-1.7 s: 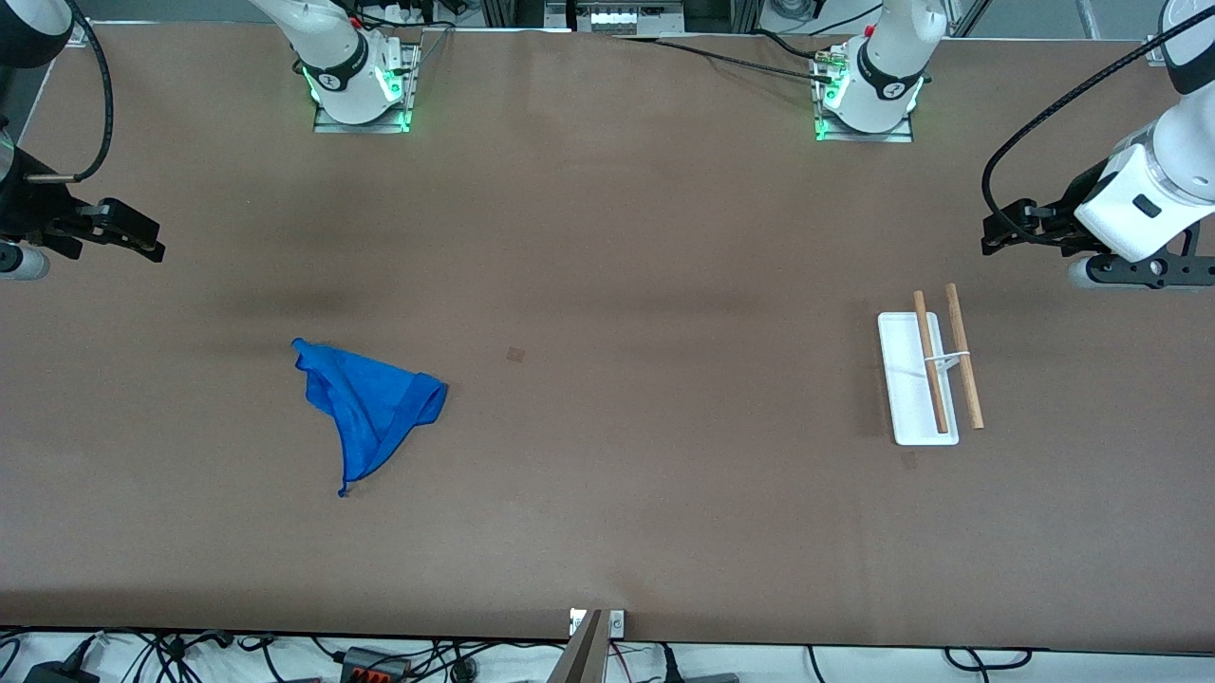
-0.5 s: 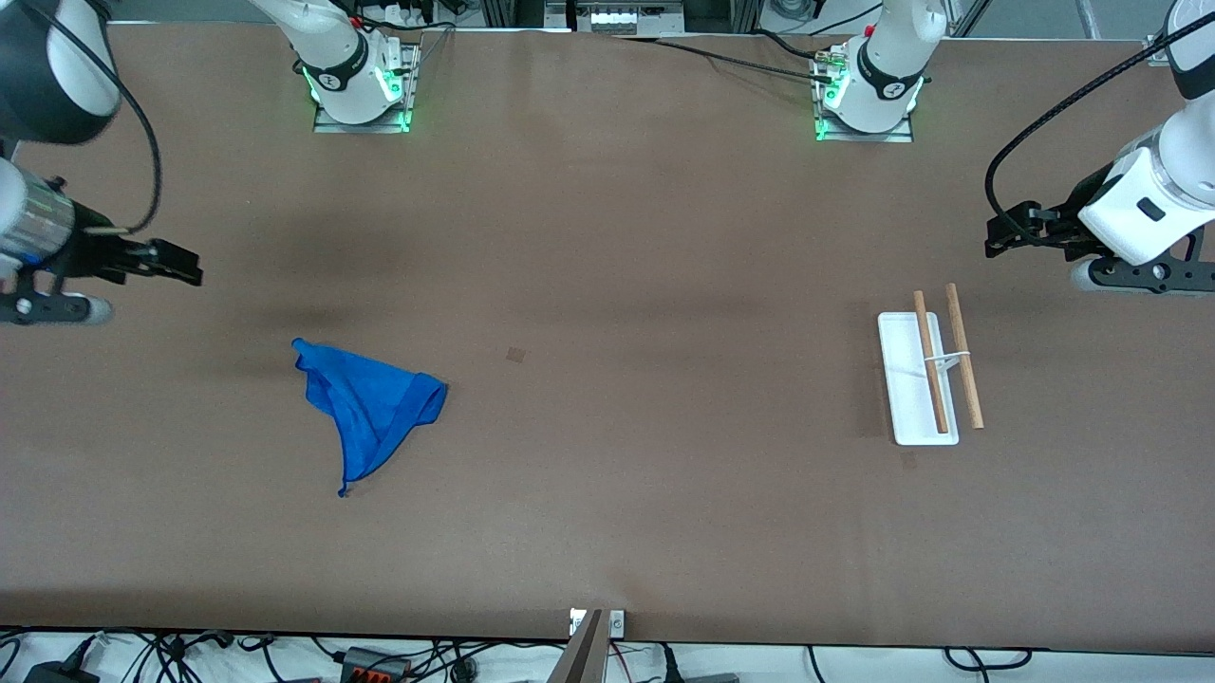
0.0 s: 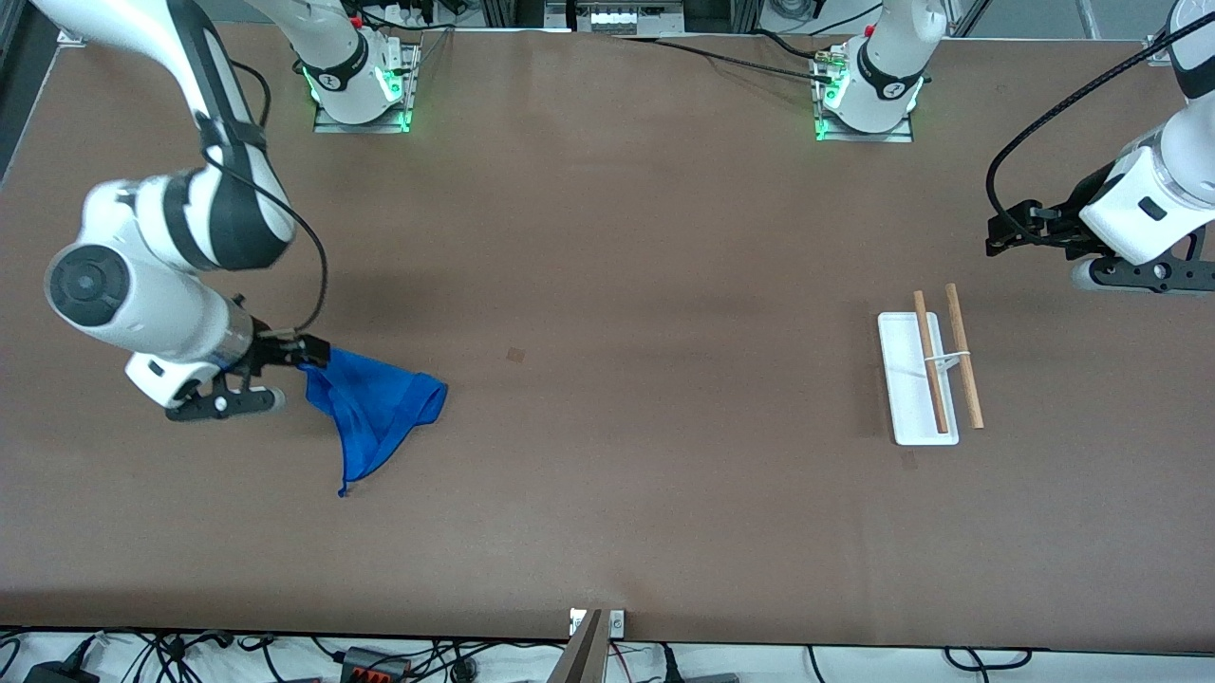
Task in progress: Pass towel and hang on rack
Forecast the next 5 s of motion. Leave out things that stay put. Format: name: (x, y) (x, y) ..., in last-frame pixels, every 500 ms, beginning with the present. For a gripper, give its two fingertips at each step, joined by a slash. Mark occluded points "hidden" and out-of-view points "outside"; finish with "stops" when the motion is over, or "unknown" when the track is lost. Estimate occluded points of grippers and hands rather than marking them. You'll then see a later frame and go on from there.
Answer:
blue towel: (368, 402) (368, 402) (368, 402) (370, 402) (371, 401) (372, 400) (471, 414) (641, 325) (696, 344) (694, 338) (691, 331)
robot's left gripper: (991, 249)/(1063, 253) (990, 249)/(1063, 253) (990, 248)/(1063, 253) (990, 248)/(1063, 253) (991, 248)/(1064, 253) (993, 251)/(1064, 257) (986, 252)/(1055, 259) (890, 261)/(950, 283) (841, 296)/(871, 346) (770, 313)/(774, 368) (699, 310)/(699, 365)
robot's right gripper: (260, 373)/(321, 366) (302, 433)/(356, 428) (325, 471)/(377, 466) (341, 466)/(385, 463) (361, 467)/(376, 466) (371, 455)/(373, 455) (483, 389)/(485, 388) (668, 313)/(670, 312) (716, 284)/(718, 282) stops

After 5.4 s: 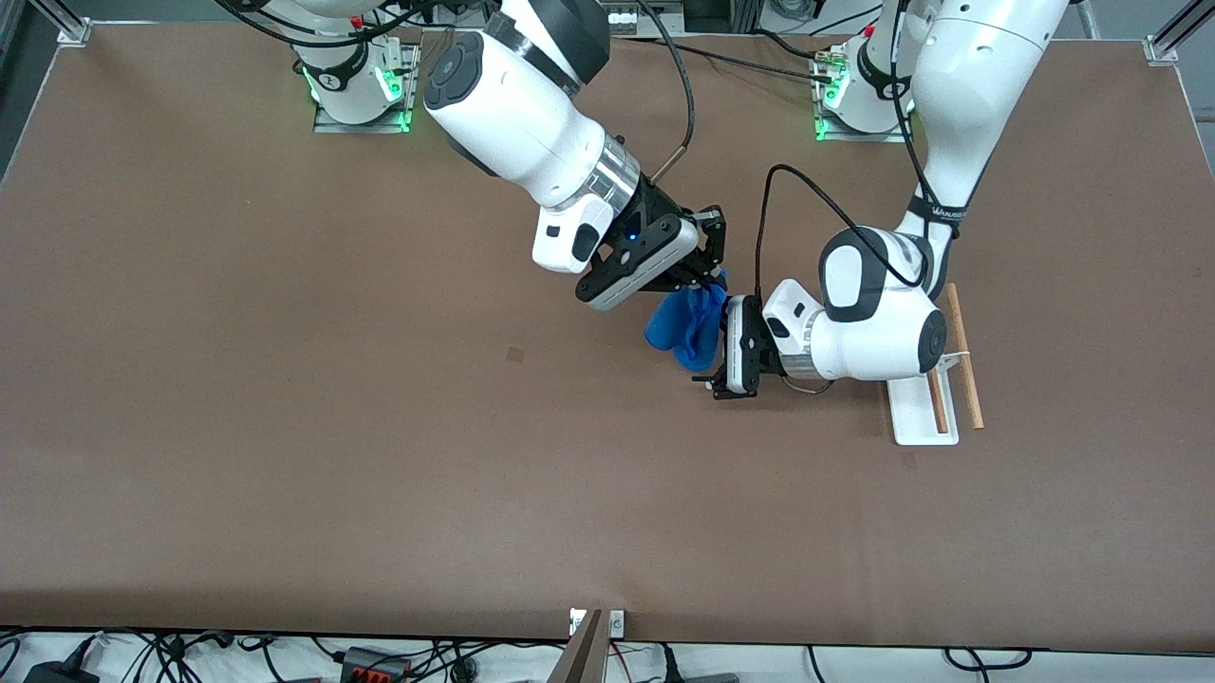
blue towel: (689, 326) (684, 328) (687, 331) (725, 350) (810, 354) (899, 342) (900, 347) (935, 372) (945, 373) stops
robot's left gripper: (696, 321)/(696, 376) (681, 334)/(680, 360) (683, 351)/(683, 352) (727, 350)/(727, 352) (836, 313)/(836, 315) (917, 302)/(919, 303) (941, 316)/(942, 317) (978, 340)/(979, 341) (1019, 343)/(1021, 344) (1003, 352)/(1004, 352) (989, 353)/(990, 354)
robot's right gripper: (719, 290)/(721, 289) (719, 291)/(721, 290) (718, 294)/(720, 292) (682, 309)/(724, 284) (546, 344)/(614, 316) (356, 378)/(427, 372) (259, 378)/(327, 384) (167, 349)/(235, 360) (58, 315)/(134, 326) (64, 289)/(142, 297) (86, 271)/(162, 274)

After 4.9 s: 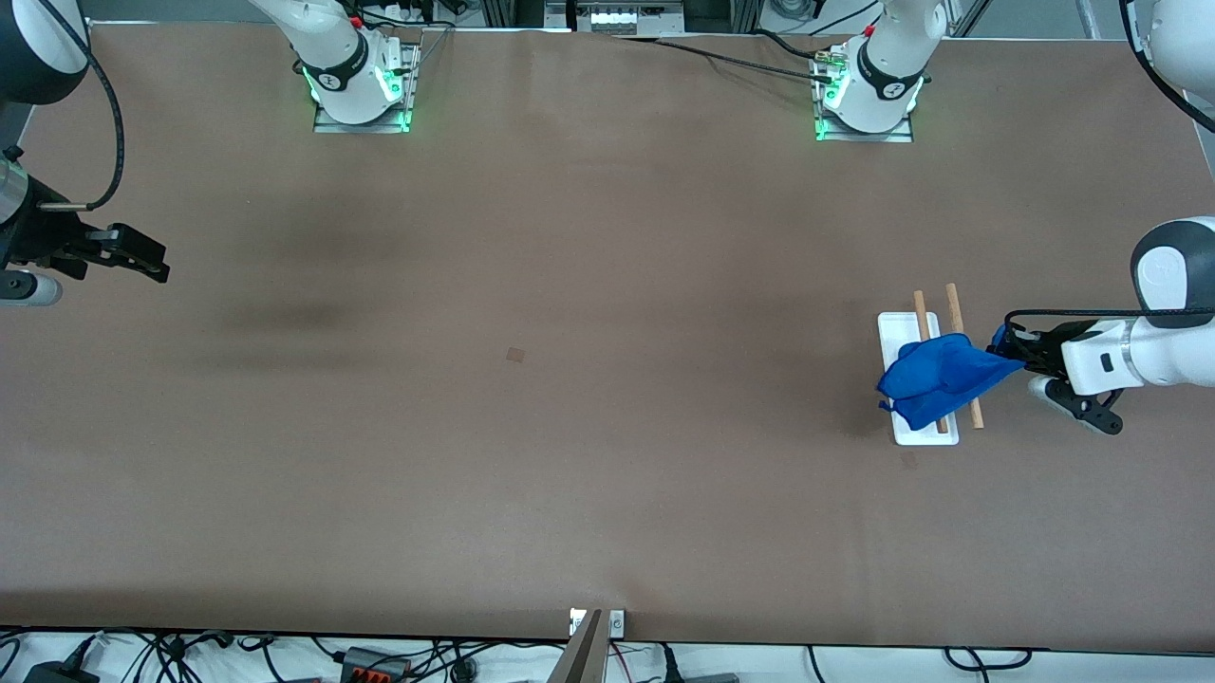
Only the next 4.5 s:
robot's left gripper: (988, 353)/(989, 354) (993, 356)/(998, 359) (983, 351)/(1014, 373) (1003, 337)/(1039, 366) (1025, 323)/(1067, 353) (1026, 303)/(1079, 331) (1018, 306)/(1074, 332) (1014, 292)/(1086, 309) (1005, 275)/(1079, 282) (1005, 258)/(1080, 265)

